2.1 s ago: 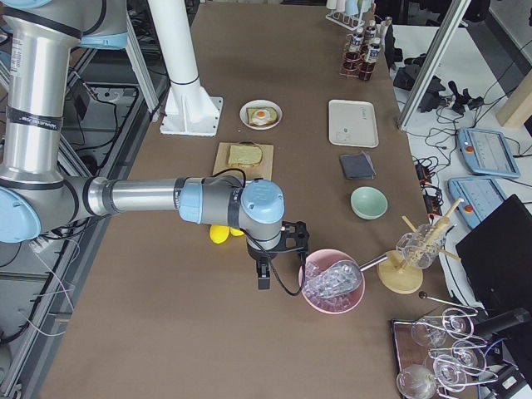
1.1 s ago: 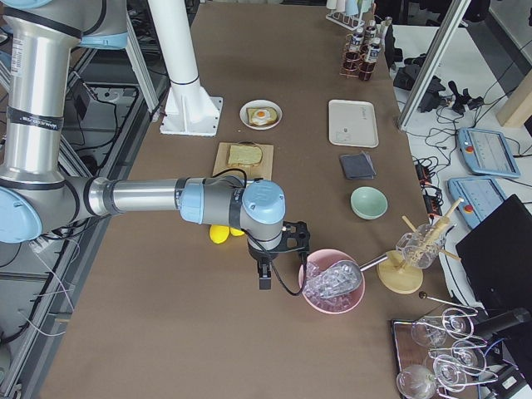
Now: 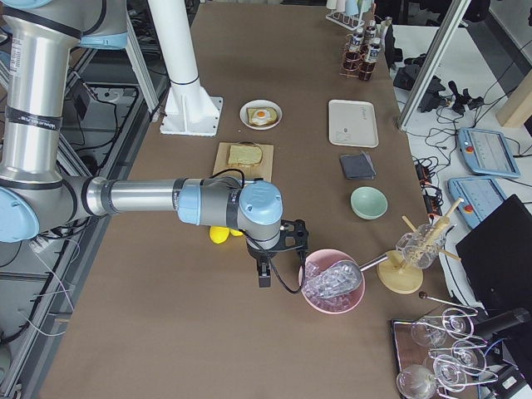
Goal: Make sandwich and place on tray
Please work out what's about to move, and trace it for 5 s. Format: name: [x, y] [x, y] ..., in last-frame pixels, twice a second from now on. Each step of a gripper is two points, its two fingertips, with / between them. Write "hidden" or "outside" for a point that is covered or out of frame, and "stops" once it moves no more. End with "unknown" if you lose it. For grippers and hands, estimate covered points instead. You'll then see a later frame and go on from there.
robot's right gripper: [263, 250]/[265, 281] [264, 243]/[265, 273] [265, 239]/[268, 269] [273, 214]/[273, 242] [277, 187]/[273, 210] [263, 159]/[259, 180] [253, 142]/[251, 160] [250, 150]/[247, 167] [251, 154]/[248, 169] [250, 157]/[248, 168] [249, 162]/[248, 167]

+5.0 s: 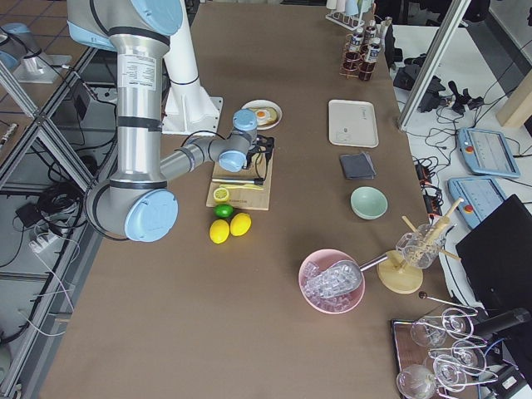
robot's right gripper: [249, 161]/[248, 167] [251, 159]/[251, 161] [258, 139]/[258, 141] [262, 115]/[262, 116] [260, 110]/[260, 111] [261, 113]/[261, 114] [263, 113]/[263, 114] [266, 113]/[266, 114] [267, 110]/[268, 118] [269, 103]/[269, 121] [279, 111]/[277, 130]

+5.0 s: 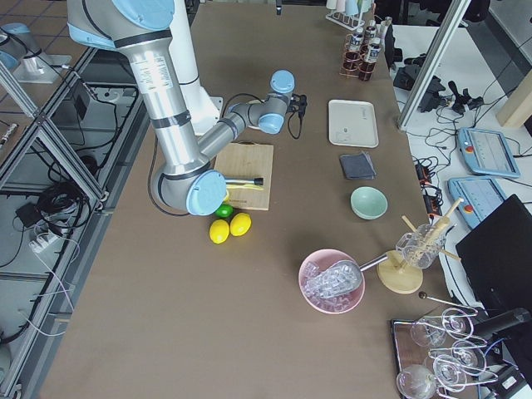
plain bread slice: hidden [263, 109] [263, 109] [263, 109] [263, 109] [263, 109] [263, 109] [263, 109] [268, 108] [286, 108] [312, 108]
round white plate: [261, 115] [261, 115] [261, 115] [261, 115] [261, 115] [261, 115] [261, 115] [261, 115] [266, 113] [283, 113] [308, 113]
bread slice with fried egg: hidden [262, 116] [262, 116] [262, 116] [262, 116] [262, 116] [262, 116] [262, 116] [267, 114] [285, 115] [310, 116]
robot's left gripper: outside [270, 19]/[269, 22] [257, 50]/[257, 55] [252, 73]/[252, 78] [251, 81]/[252, 86] [253, 84]/[254, 90] [256, 89]/[256, 93] [257, 91]/[258, 93] [260, 91]/[260, 91] [272, 86]/[272, 86] [300, 88]/[300, 88]
robot's right gripper: [278, 110]/[276, 129] [283, 131]/[281, 151] [282, 161]/[282, 183] [275, 188]/[277, 212] [267, 203]/[268, 227] stops

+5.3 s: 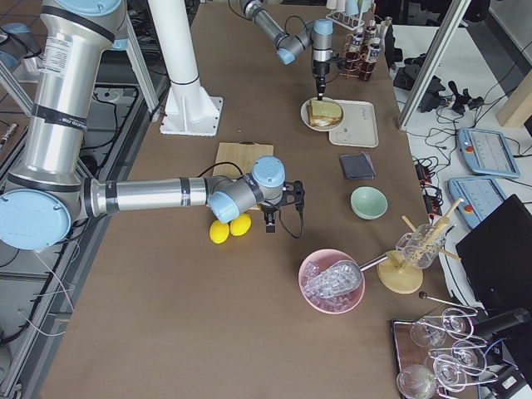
plain bread slice: [326, 109] [339, 111] [352, 113] [358, 114] stops
round white plate: [322, 114] [335, 116] [348, 118] [354, 119] stops
bread slice with fried egg: [323, 116] [336, 118] [350, 120] [355, 121] stops
robot's left gripper: [318, 91]/[318, 91] [340, 94]/[340, 94] [344, 96]/[345, 96] [348, 96]/[348, 96] [346, 97]/[346, 97] [345, 95]/[347, 97] [344, 81]/[346, 83] [326, 55]/[328, 58] [307, 22]/[307, 29] outside/[296, 4] outside
robot's right gripper: [269, 203]/[270, 227] [269, 203]/[270, 227] [269, 203]/[270, 227] [269, 201]/[270, 225] [269, 199]/[271, 223] [269, 199]/[271, 222] [271, 199]/[273, 223] [276, 203]/[277, 227] [280, 218]/[283, 243] [272, 238]/[278, 265] [261, 250]/[267, 277]

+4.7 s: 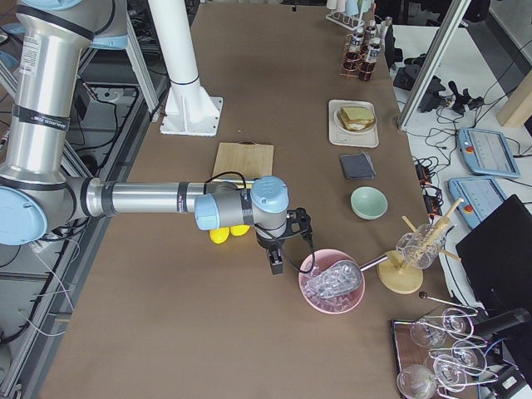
robot's right gripper: [268, 243]/[275, 269] [256, 253]/[262, 280] [250, 256]/[256, 284] [253, 255]/[259, 282] [255, 254]/[261, 281] [255, 251]/[261, 279] [255, 250]/[262, 278] [257, 250]/[263, 278] stops

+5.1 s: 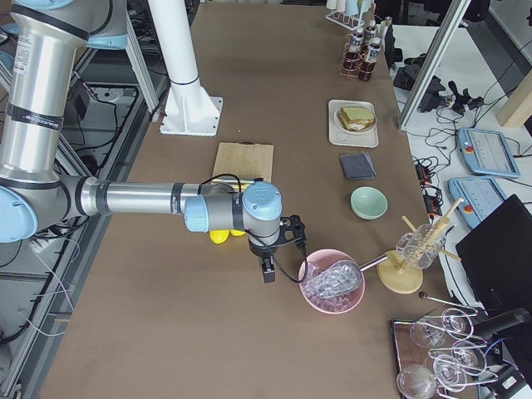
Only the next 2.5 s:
robot's right gripper: [261, 250]/[267, 277] [261, 253]/[265, 281] [261, 255]/[265, 284] [265, 253]/[270, 282] [272, 251]/[277, 279] [279, 247]/[284, 275]

